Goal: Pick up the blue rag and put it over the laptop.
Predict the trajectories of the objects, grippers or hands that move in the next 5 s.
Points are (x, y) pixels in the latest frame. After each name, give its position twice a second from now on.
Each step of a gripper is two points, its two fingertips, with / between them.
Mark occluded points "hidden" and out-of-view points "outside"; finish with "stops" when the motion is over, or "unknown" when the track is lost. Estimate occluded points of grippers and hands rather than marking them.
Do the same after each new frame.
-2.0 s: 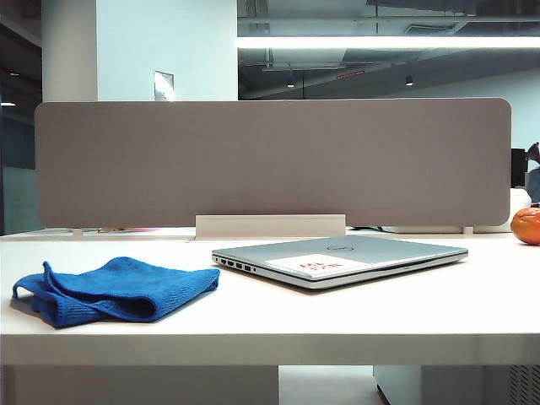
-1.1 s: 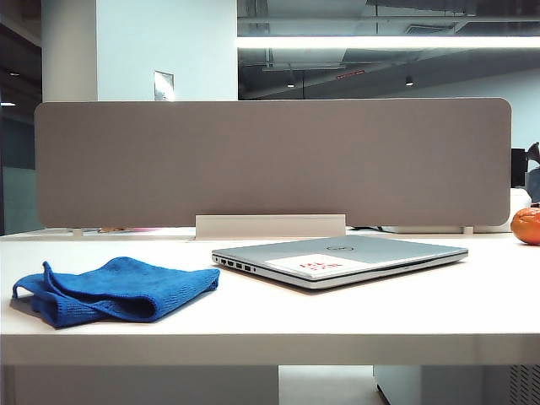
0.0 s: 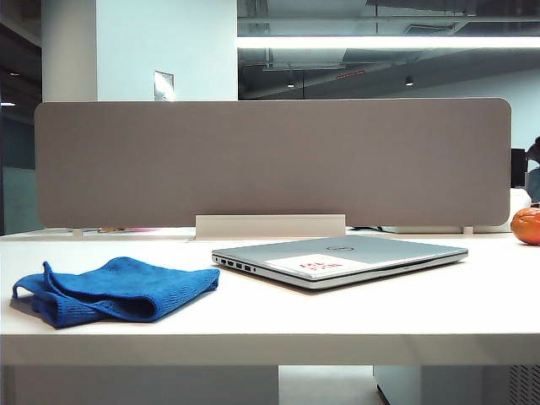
robot's left gripper: outside outside outside outside outside (18, 167)/(21, 166) (31, 245)/(33, 244) (18, 266)/(43, 254) outside/(53, 259) (25, 296)/(83, 263) (37, 299)/(75, 279)

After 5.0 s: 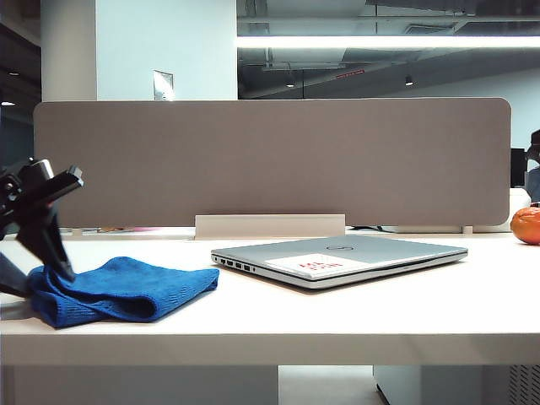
blue rag: (116, 291) (125, 284) (174, 232) (212, 165) (271, 179) (313, 199) (335, 219) (319, 242) (314, 245) (310, 246) (310, 246)
robot's left gripper: (38, 298)/(72, 281) (68, 272)/(71, 270) (156, 184)/(158, 182) (197, 117)/(199, 115) (263, 126)/(264, 124) (304, 153)/(306, 151) (309, 178)/(311, 177) (286, 228)/(309, 218) (263, 237)/(301, 227) (205, 205)/(244, 196) (139, 180)/(156, 177)

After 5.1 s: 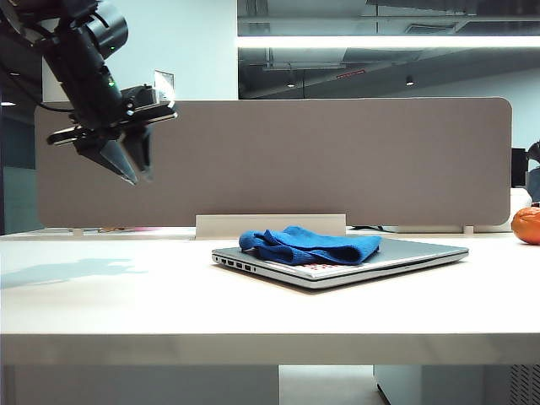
robot's left gripper: (136, 182)/(150, 179) (128, 146)/(130, 145) (101, 111)/(103, 111) (64, 110)/(66, 110) (46, 97)/(49, 96) (3, 64)/(5, 64) outside outside outside outside outside

